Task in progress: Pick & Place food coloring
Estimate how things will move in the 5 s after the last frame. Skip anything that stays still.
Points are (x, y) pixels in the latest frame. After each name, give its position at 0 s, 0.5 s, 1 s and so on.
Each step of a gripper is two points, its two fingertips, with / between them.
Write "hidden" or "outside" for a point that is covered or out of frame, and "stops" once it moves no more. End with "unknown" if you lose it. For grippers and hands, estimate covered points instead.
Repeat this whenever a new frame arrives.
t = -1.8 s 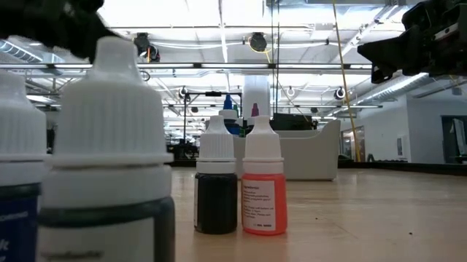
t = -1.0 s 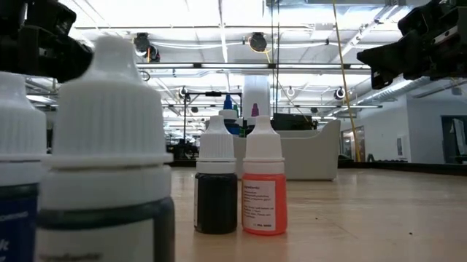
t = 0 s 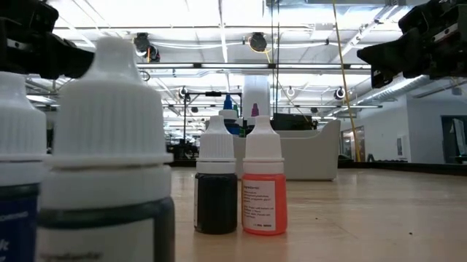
robot's left gripper: (106, 60)/(106, 60) (107, 62)/(105, 61) (110, 57)/(108, 56) (110, 53)/(108, 51) (110, 51)/(108, 50) stops
robot's right gripper: (359, 61)/(359, 61) (359, 62)/(359, 62) (355, 27)/(355, 27) outside outside outside (228, 3)/(221, 41) (260, 75)/(250, 99) (250, 82)/(243, 100) (254, 137)/(248, 141) (250, 146)/(245, 148)

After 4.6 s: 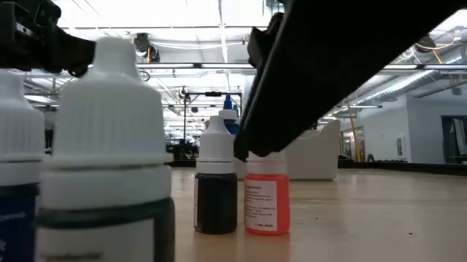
red food coloring bottle: (267, 177) (266, 177) (262, 176) hidden hidden (360, 4) (373, 34) (369, 51) (330, 41) (294, 83) (296, 108)
robot's right gripper: (246, 135)/(242, 140) (252, 153)/(247, 153) (249, 152)/(246, 152) outside outside outside/(356, 2) (371, 27)/(368, 31) (365, 43)/(363, 46) (322, 33)/(322, 35) (287, 83)/(287, 85) (294, 107)/(294, 107)

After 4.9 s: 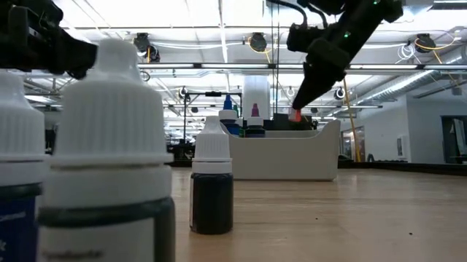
robot's left gripper: (114, 53)/(112, 52) (114, 47)/(113, 46) (114, 48)/(113, 47) (114, 47)/(113, 47) (114, 47)/(113, 46) (114, 47)/(113, 46) (114, 47)/(113, 46) (114, 47)/(113, 46) (114, 47)/(113, 47) (114, 48)/(113, 47) (126, 11)/(125, 9)
robot's right gripper: (292, 103)/(293, 103) (288, 139)/(289, 138) (290, 143)/(290, 142) (292, 147)/(293, 146) (293, 148)/(294, 147) (292, 138)/(293, 137) (311, 32)/(310, 34) (357, 14)/(357, 15) (372, 35)/(372, 35) (367, 51)/(367, 51) (365, 63)/(365, 63)

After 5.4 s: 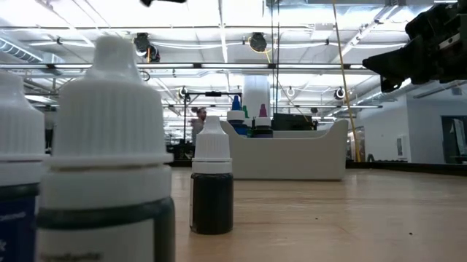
robot's left gripper: outside (227, 22)/(225, 20) (157, 79)/(148, 77) (154, 6)/outside (181, 52)/(85, 22) (164, 106)/(58, 90) (146, 159)/(39, 160) (165, 156)/(74, 156) (160, 160)/(64, 158) (152, 185)/(48, 188) (155, 166)/(58, 162)

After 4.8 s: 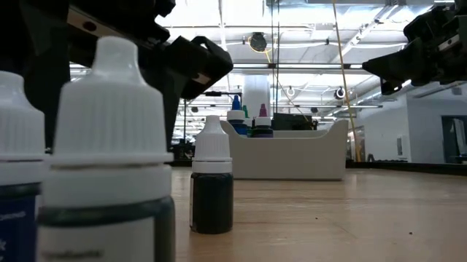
orange food coloring bottle: hidden hidden hidden hidden hidden hidden hidden hidden hidden (126, 1) (109, 10)
robot's left gripper: (159, 163)/(63, 158) (153, 165)/(64, 162) (132, 161)/(106, 159) (112, 171)/(109, 171) (199, 83)/(143, 71) (149, 151)/(76, 153) (144, 165)/(90, 170) (129, 167)/(113, 168) (134, 99)/(121, 98) outside (122, 8)/(117, 4)

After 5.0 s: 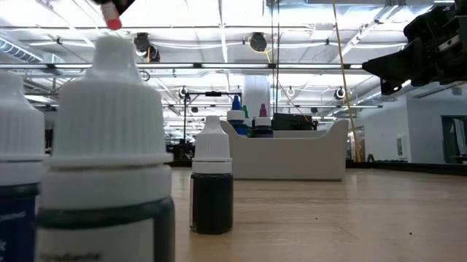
orange food coloring bottle: (109, 10) hidden (129, 23) (165, 10) (233, 17) (278, 47) (283, 82) (288, 117) hidden hidden hidden
robot's left gripper: (122, 8)/(117, 4) (102, 73)/(97, 70) (116, 63)/(112, 59) (164, 8)/(161, 3) outside (300, 60)/(301, 58) (315, 102)/(316, 102) (301, 118)/(301, 118) (291, 140)/(291, 141) (283, 158)/(283, 160) (291, 152)/(290, 155)

